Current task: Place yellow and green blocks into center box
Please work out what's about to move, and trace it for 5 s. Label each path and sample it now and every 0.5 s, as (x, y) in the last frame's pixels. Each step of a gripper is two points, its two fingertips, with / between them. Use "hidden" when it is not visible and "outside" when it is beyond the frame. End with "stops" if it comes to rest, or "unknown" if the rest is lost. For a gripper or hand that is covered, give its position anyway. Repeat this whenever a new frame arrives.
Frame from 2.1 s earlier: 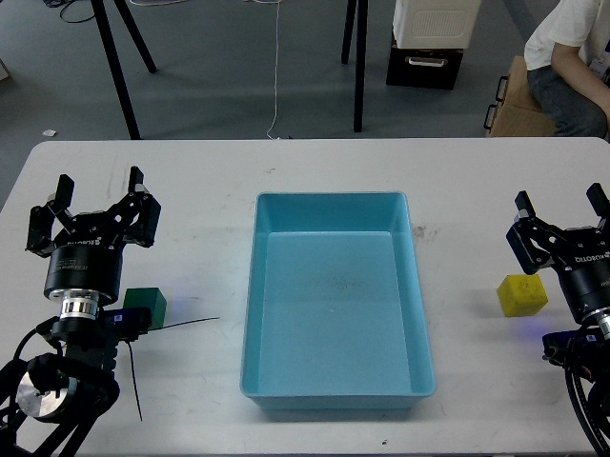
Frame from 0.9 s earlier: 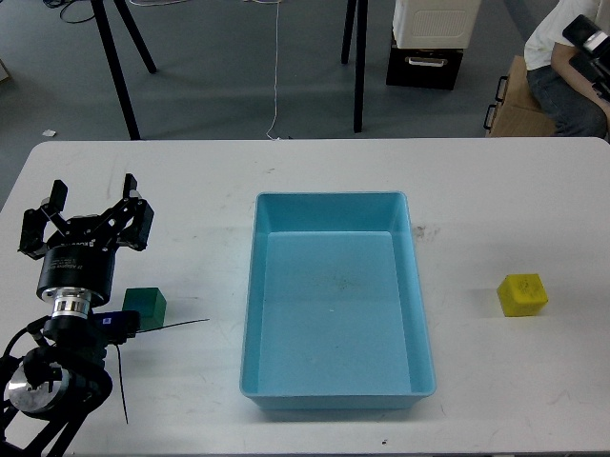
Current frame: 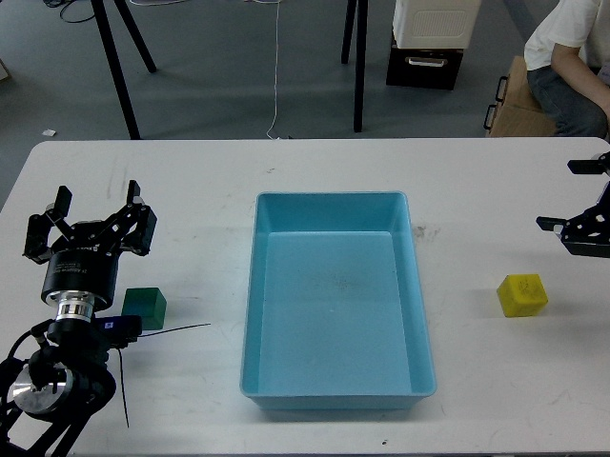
yellow block: (522, 295) (522, 295) (522, 296) (522, 296) (515, 279) (496, 215) (400, 175) (346, 266) (340, 287) (352, 288) (357, 288)
robot's left gripper: (73, 188)/(137, 184) (76, 189)/(139, 185) (76, 189)/(139, 185) (75, 190)/(138, 186) (74, 191)/(137, 187) (70, 191)/(134, 186) (67, 183)/(131, 178) (58, 179)/(123, 174) (54, 175)/(119, 169) (22, 138)/(96, 142) outside/(12, 60)
robot's right gripper: (540, 222)/(569, 171) (517, 296)/(537, 249) (515, 307)/(534, 264) (515, 307)/(527, 280) (522, 293)/(526, 285) (520, 186)/(523, 179) (397, 175)/(400, 168) (339, 269)/(340, 260) (346, 303)/(347, 256) (327, 248)/(341, 199) (245, 74)/(282, 51)

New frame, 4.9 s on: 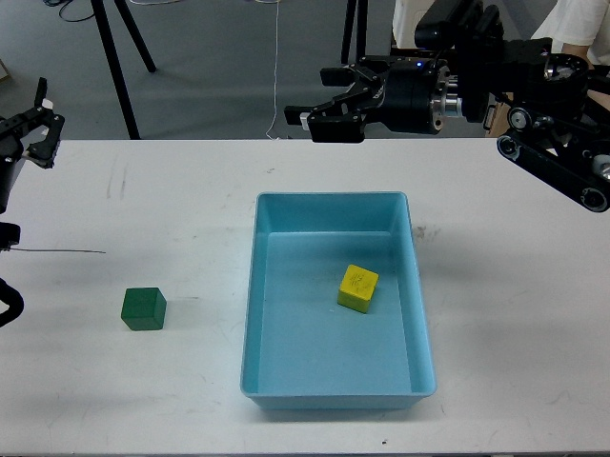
green block: (144, 308) (144, 308) (144, 308) (144, 308) (144, 308) (144, 308) (144, 308) (144, 308) (144, 312) (142, 314) (153, 236)
robot's left gripper: outside/(41, 80) outside outside/(2, 3) outside/(17, 16) (124, 154)/(85, 130) (137, 286)/(111, 245) (139, 316)/(115, 277) (162, 313)/(139, 276) (168, 313)/(149, 283) (164, 307)/(154, 290) (164, 258)/(158, 248)
robot's right gripper: (284, 106)/(318, 73) outside/(250, 15) outside outside/(578, 72) outside outside outside outside outside stops

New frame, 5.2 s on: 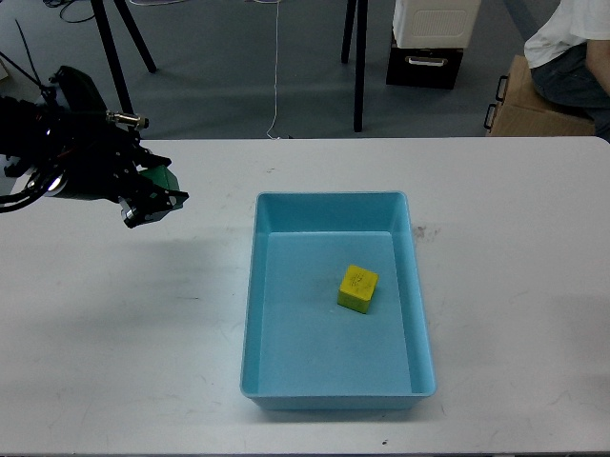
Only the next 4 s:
green block: (160, 189) (349, 216) (347, 263) (349, 264) (348, 269) stops
robot's left gripper: (174, 194)/(167, 183) (380, 209)/(379, 193) (373, 269)/(372, 254) (376, 278)/(369, 240) (379, 279)/(368, 223) (414, 124)/(375, 98) outside/(271, 26) (167, 115)/(212, 161) (152, 176)/(211, 202)
robot's right gripper: outside outside outside outside outside outside/(605, 186) outside/(559, 144) outside/(544, 162) outside/(545, 191)

